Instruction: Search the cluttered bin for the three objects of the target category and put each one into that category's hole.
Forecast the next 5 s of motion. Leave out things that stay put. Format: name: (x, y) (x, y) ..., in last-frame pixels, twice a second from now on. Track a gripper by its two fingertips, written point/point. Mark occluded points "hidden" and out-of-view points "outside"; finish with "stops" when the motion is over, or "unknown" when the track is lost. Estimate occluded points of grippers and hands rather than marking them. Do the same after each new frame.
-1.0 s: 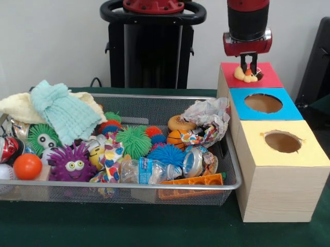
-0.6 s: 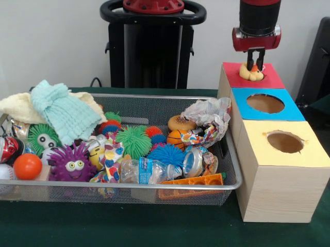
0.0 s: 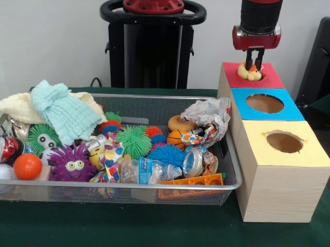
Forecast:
gripper: (250, 69)/(249, 69) (249, 70)/(249, 70) (249, 76)/(248, 76) (241, 87)/(240, 87) (249, 95)/(237, 94) (249, 95)/(237, 95) (249, 95)/(237, 95) (249, 95)/(237, 94) (249, 93)/(237, 93) (250, 91)/(238, 91) (250, 90)/(238, 90)

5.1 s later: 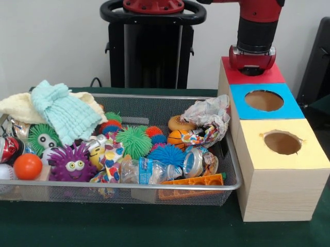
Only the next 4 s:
gripper: (250, 90)/(238, 90) (252, 84)/(239, 84) (249, 72)/(242, 72) (241, 68)/(241, 68) (240, 67)/(240, 67) (224, 64)/(224, 64) (174, 65)/(174, 65) (128, 92)/(128, 92) (129, 112)/(129, 112)

